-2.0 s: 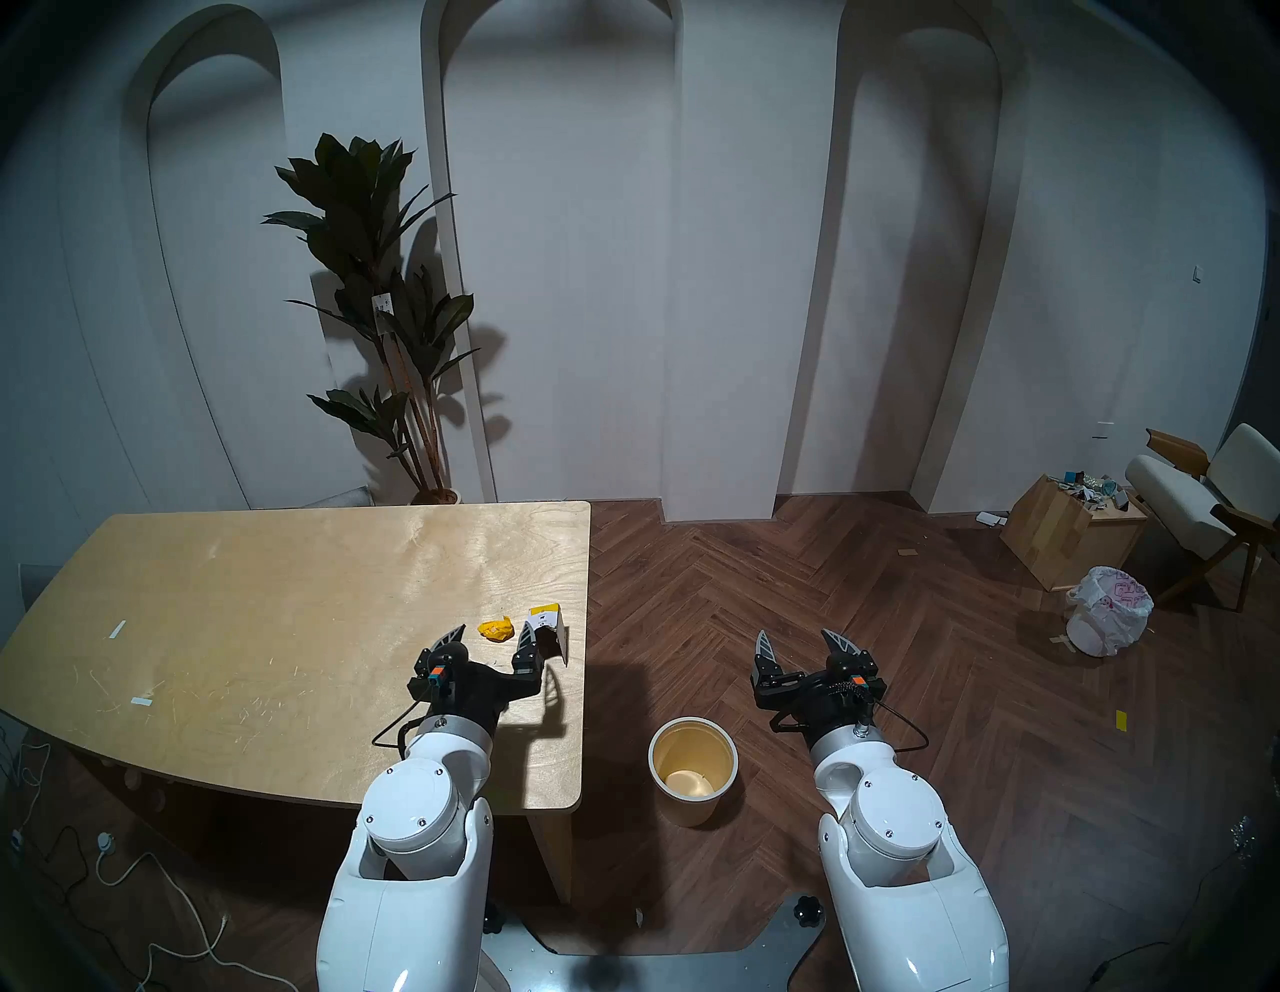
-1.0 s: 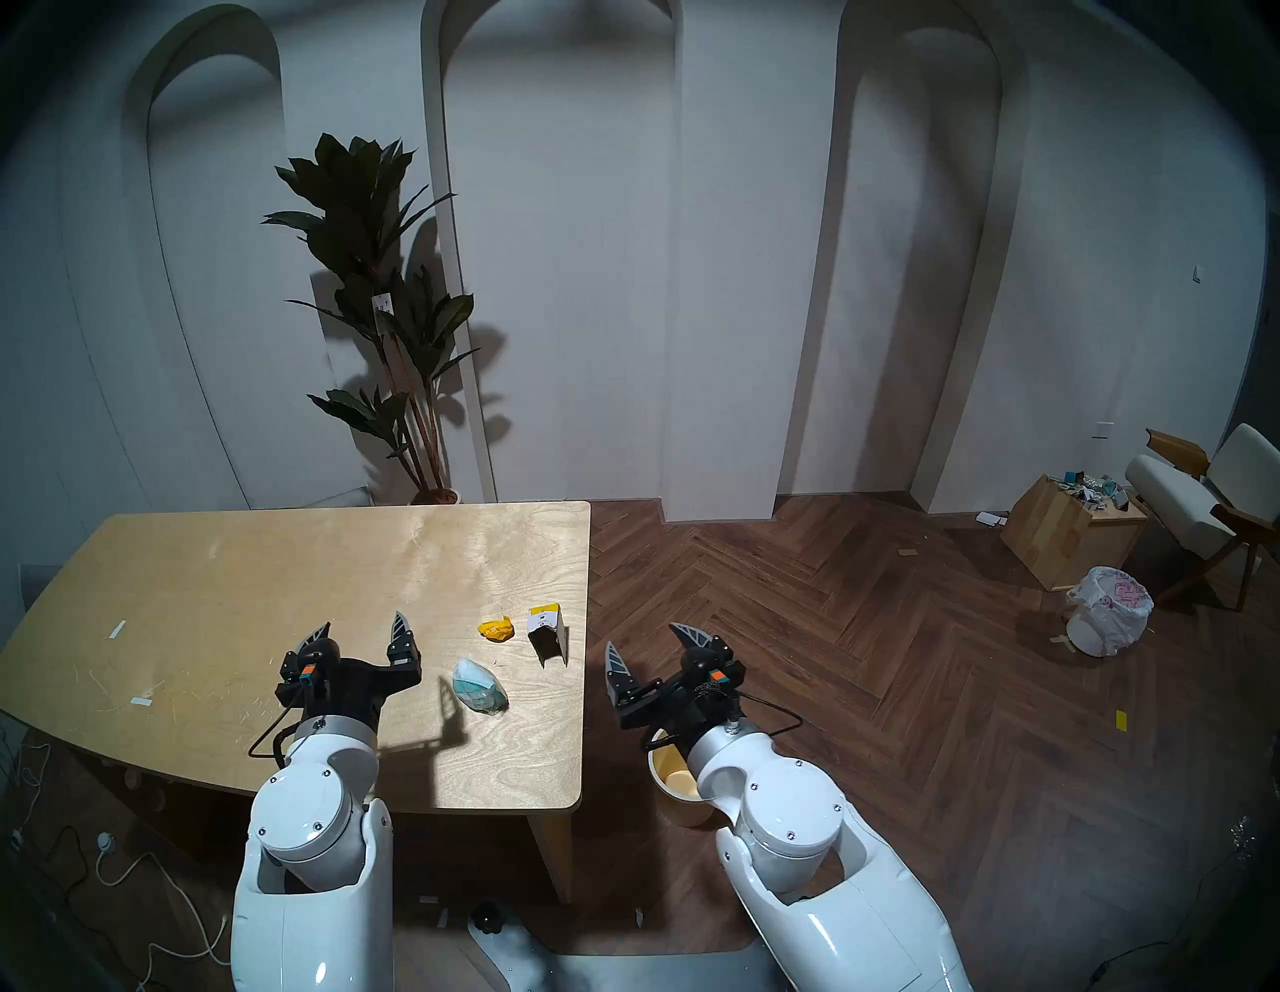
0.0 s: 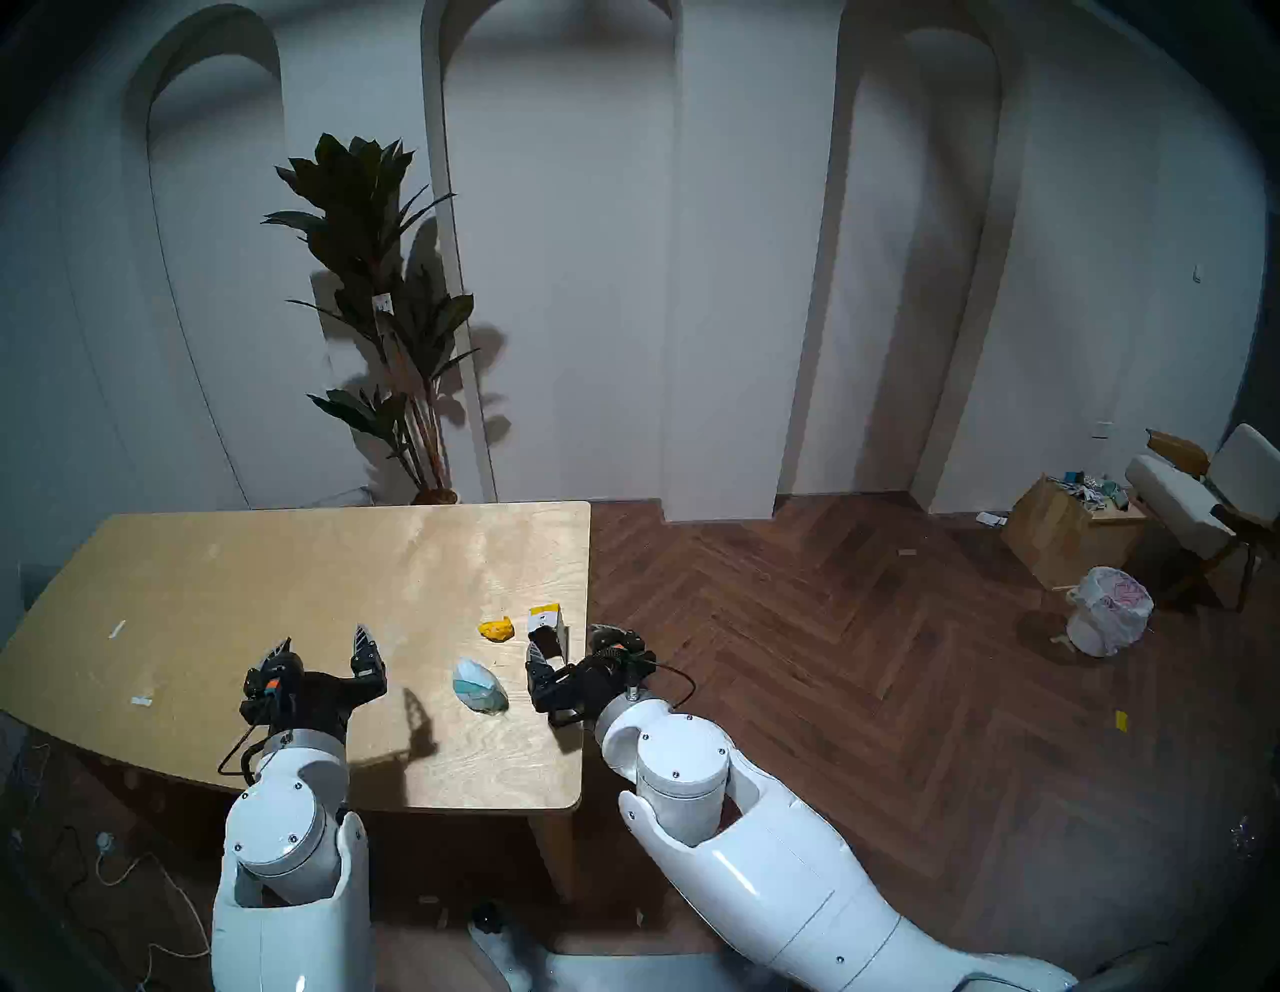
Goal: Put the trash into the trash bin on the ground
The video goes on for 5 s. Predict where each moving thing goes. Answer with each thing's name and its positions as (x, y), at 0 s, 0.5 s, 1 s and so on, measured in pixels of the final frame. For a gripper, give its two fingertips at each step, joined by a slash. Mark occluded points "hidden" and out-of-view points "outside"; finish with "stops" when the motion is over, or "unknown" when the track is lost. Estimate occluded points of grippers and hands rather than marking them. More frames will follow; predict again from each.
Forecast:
small yellow, white and brown carton: (548, 632) (548, 632) (540, 625) (583, 583) (630, 559) (666, 578) (702, 596) stops
robot's left gripper: (282, 647)/(350, 631) (267, 649)/(335, 632) (259, 660)/(327, 642) (283, 656)/(350, 639) stops
robot's right gripper: (583, 631)/(526, 648) (564, 627)/(509, 640) (554, 625)/(500, 636) (545, 582)/(538, 582) (640, 544)/(633, 543) (686, 581)/(680, 580) (694, 594)/(689, 594) stops

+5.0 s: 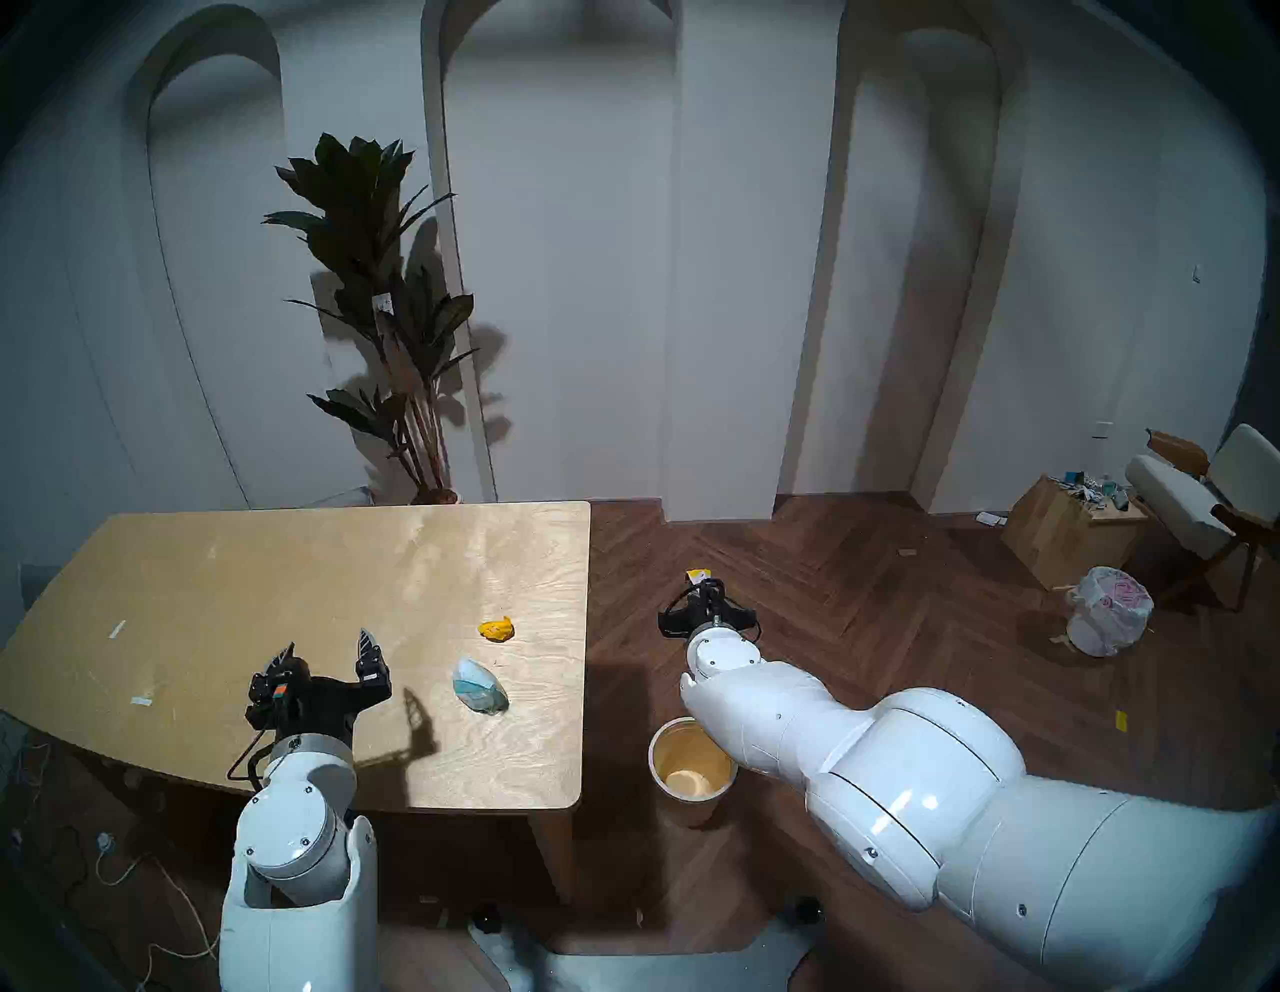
small yellow, white and brown carton: (700, 592) hidden (684, 778) stops
robot's left gripper: (285, 652)/(353, 636) (285, 652)/(353, 636) (285, 652)/(353, 636) (285, 652)/(353, 636) (301, 641)/(368, 626) (323, 626)/(390, 614) (339, 622)/(405, 614) (366, 613)/(430, 607) (391, 612)/(452, 606) (421, 632)/(480, 624) (430, 646)/(490, 637)
robot's right gripper: (691, 591)/(687, 591) (702, 592)/(681, 592) (714, 593)/(677, 593) (729, 571)/(684, 568) (760, 568)/(714, 567) (799, 560)/(753, 559) (839, 589)/(792, 591) (860, 605)/(814, 610) (865, 604)/(818, 612) stops

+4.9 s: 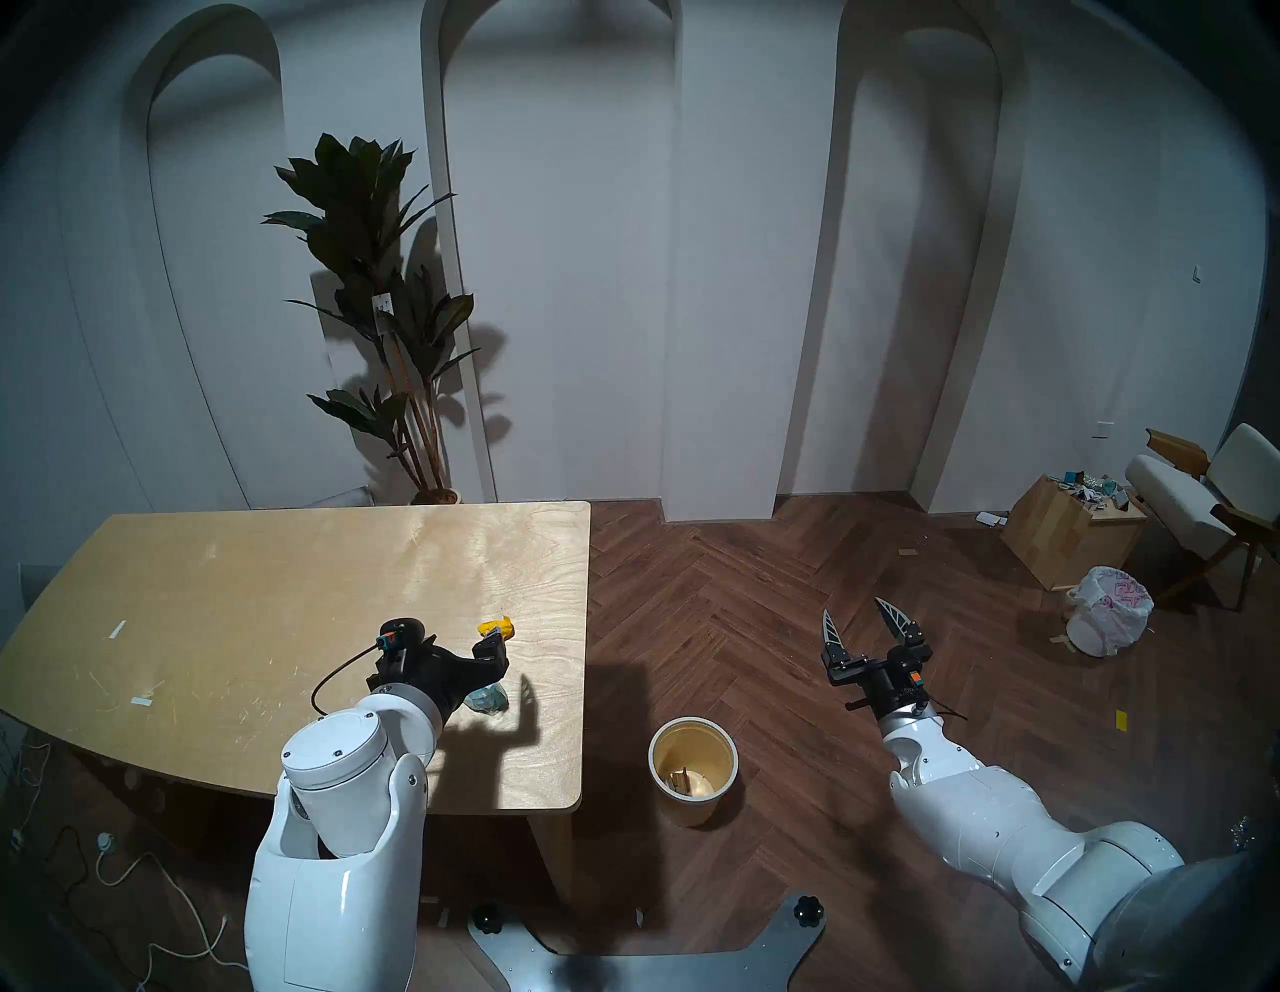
teal and white packet: (478, 686) (478, 686) (478, 686) (478, 686) (478, 685) (480, 681) (480, 672) (482, 628) (506, 588) (578, 572) (637, 566)
robot's left gripper: (430, 642)/(490, 633) (431, 671)/(491, 661) (443, 687)/(504, 675) (449, 698)/(510, 687) (445, 706)/(505, 694) (450, 700)/(508, 686) (472, 687)/(486, 683) (480, 639)/(490, 637) (504, 598)/(513, 598) (580, 584)/(588, 583) (638, 576)/(646, 577)
robot's right gripper: (866, 597)/(818, 609) (864, 592)/(817, 607) (866, 588)/(818, 606) (890, 588)/(842, 601) (913, 592)/(865, 594) (913, 604)/(866, 602) (922, 611)/(874, 604) (935, 626)/(883, 616) (974, 609)/(917, 601) (1014, 600)/(953, 593) (1064, 622)/(1003, 615)

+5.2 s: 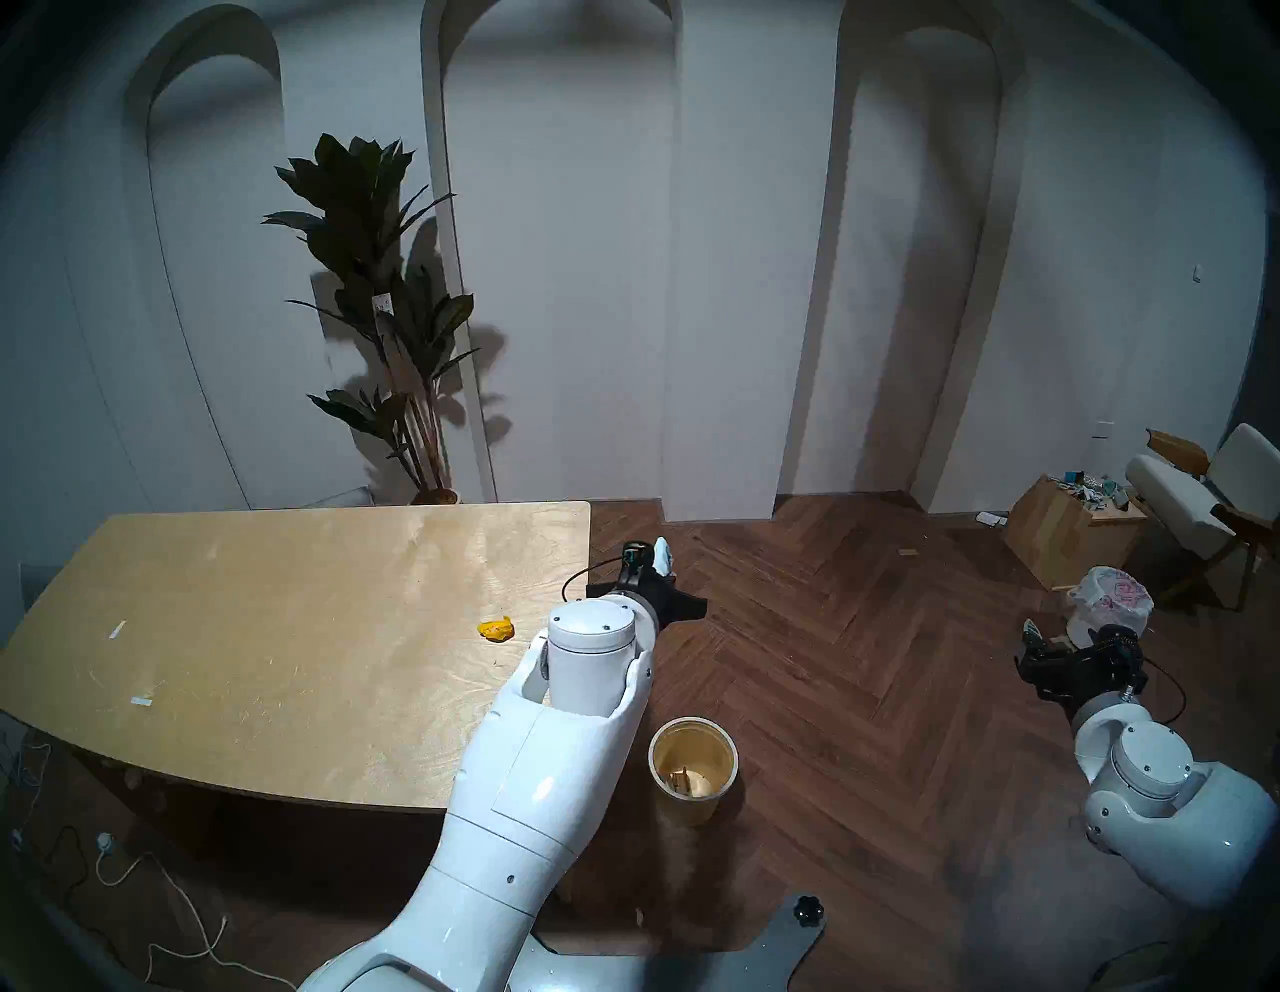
teal and white packet: (660, 564) (698, 568) (707, 574) (714, 579) (717, 585) (720, 590) hidden hidden hidden hidden hidden
robot's left gripper: (658, 575)/(666, 576) (692, 579)/(699, 580) (707, 587)/(714, 588) (710, 593)/(717, 595) (712, 600)/(719, 601) (718, 606)/(725, 608) (727, 602)/(734, 604) (730, 595)/(737, 597) (727, 588)/(733, 590) (718, 586)/(725, 588) (712, 584)/(719, 586)
robot's right gripper: (1083, 625)/(1023, 618) (1112, 636)/(1055, 628) (1102, 672)/(1047, 668) (1085, 672)/(1031, 670) (1068, 666)/(1015, 664) (1050, 672)/(998, 668) (1033, 682)/(982, 676) (1021, 682)/(972, 673) (1007, 682)/(959, 672) (993, 669)/(945, 658) (984, 658)/(938, 648)

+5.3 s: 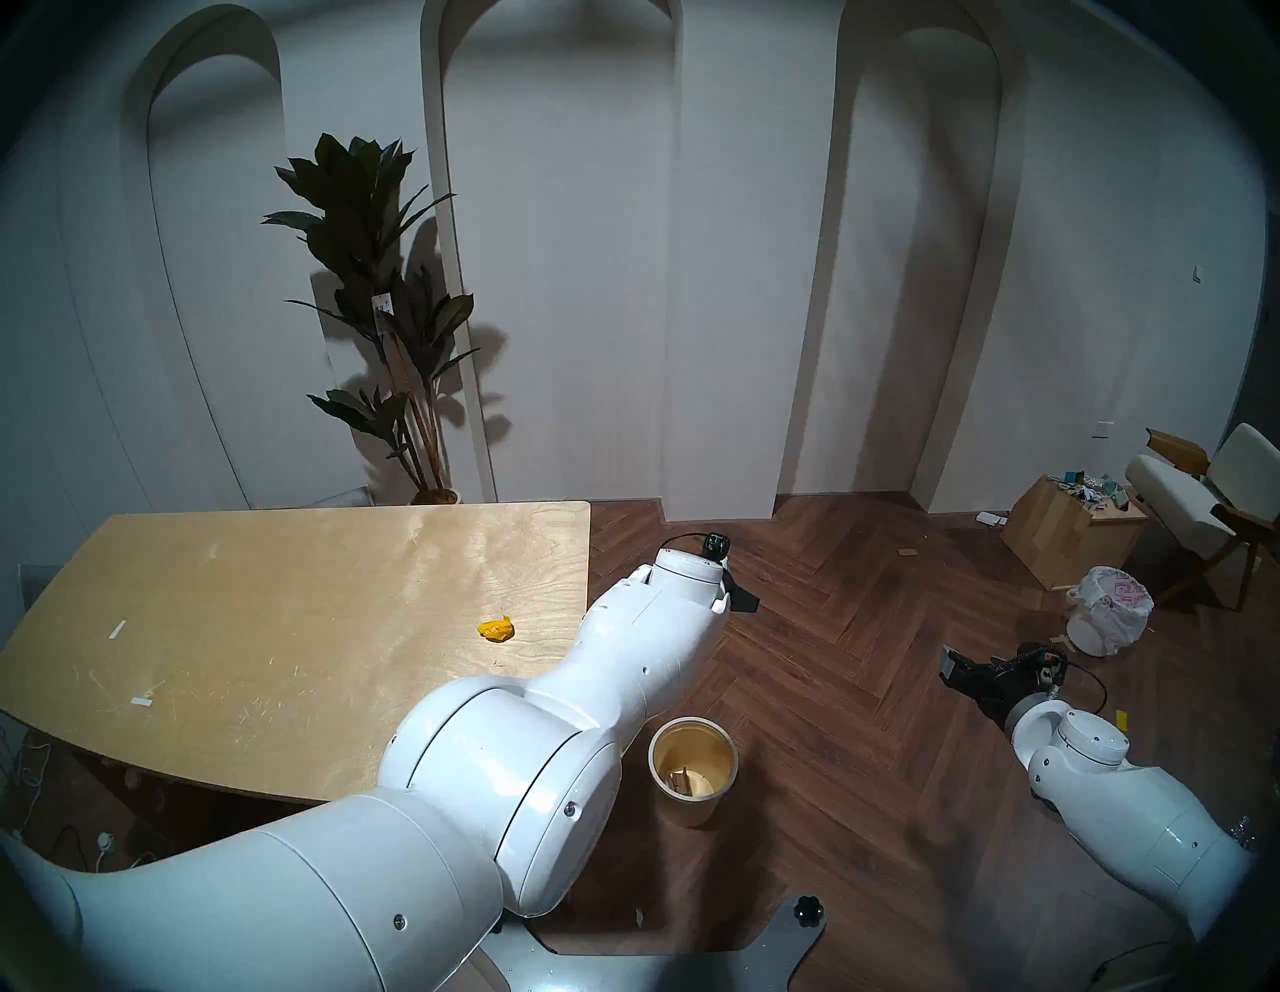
robot's left gripper: (710, 584)/(717, 586) (708, 582)/(715, 584) (705, 583)/(712, 585) (704, 583)/(710, 585) (703, 581)/(710, 583) (698, 578)/(713, 582) (688, 574)/(723, 585) (684, 567)/(729, 580) (674, 515)/(720, 526) (568, 449)/(615, 453) (464, 471)/(511, 471)
robot's right gripper: (983, 654)/(936, 644) (979, 649)/(933, 640) (973, 647)/(927, 637) (970, 643)/(924, 634) (967, 641)/(922, 632) (964, 638)/(918, 630) (960, 637)/(915, 629) (954, 634)/(909, 626) (935, 618)/(891, 611) (871, 603)/(829, 601) (810, 577)/(768, 579)

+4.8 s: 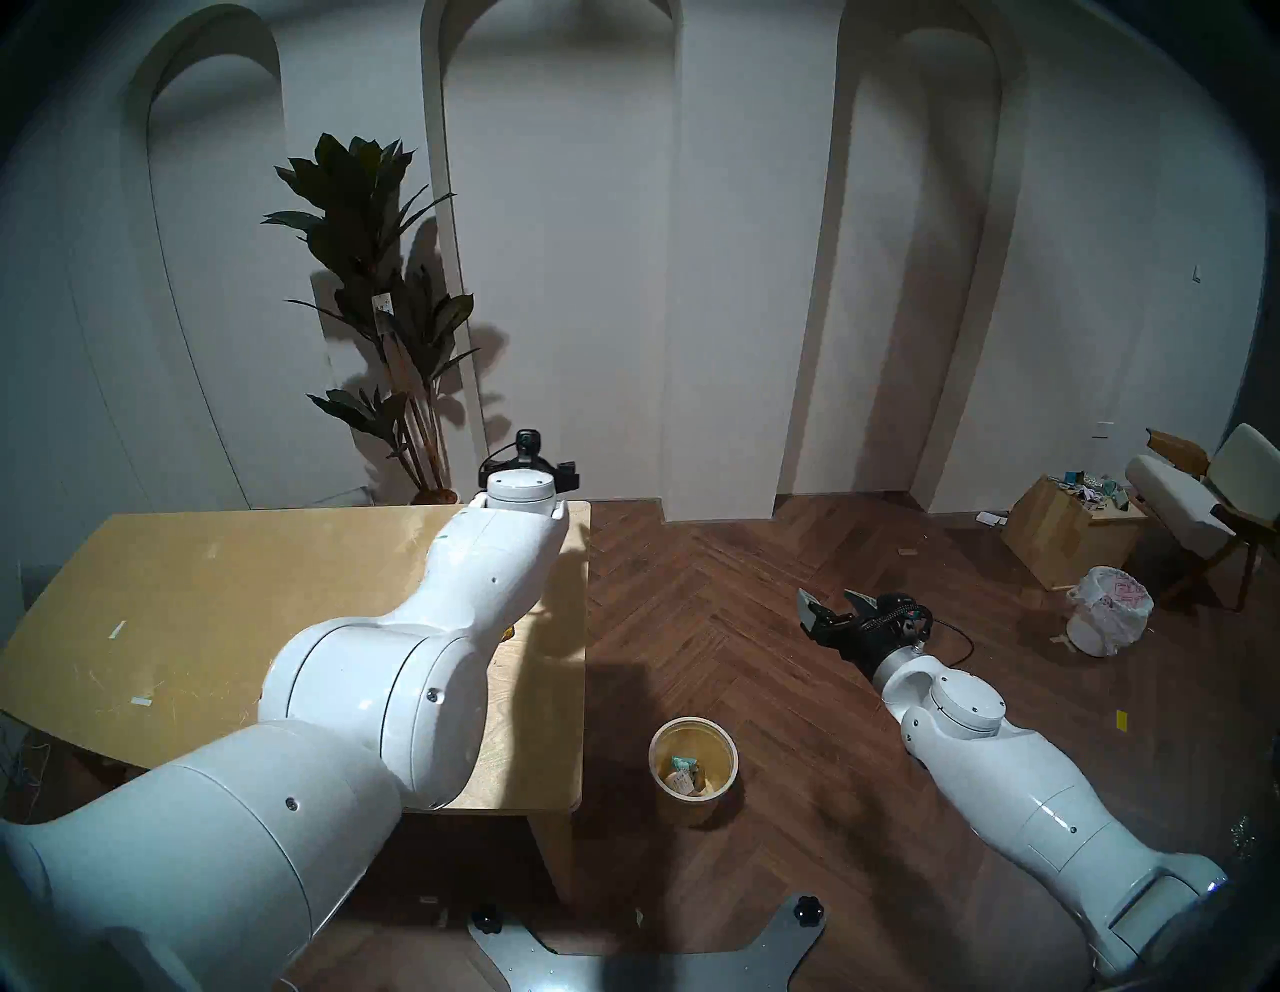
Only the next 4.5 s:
robot's left gripper: (503, 464)/(550, 465) (409, 454)/(458, 453) (326, 449)/(378, 444) (271, 470)/(324, 462) (241, 475)/(295, 465) (223, 463)/(279, 453) (216, 452)/(274, 442) (210, 446)/(271, 436) (204, 453)/(267, 445) (211, 462)/(275, 459)
robot's right gripper: (836, 591)/(794, 591) (763, 561)/(721, 566) (669, 557)/(625, 572) (582, 574)/(534, 597) (542, 584)/(491, 609) (530, 607)/(480, 633) (515, 620)/(465, 649) stops

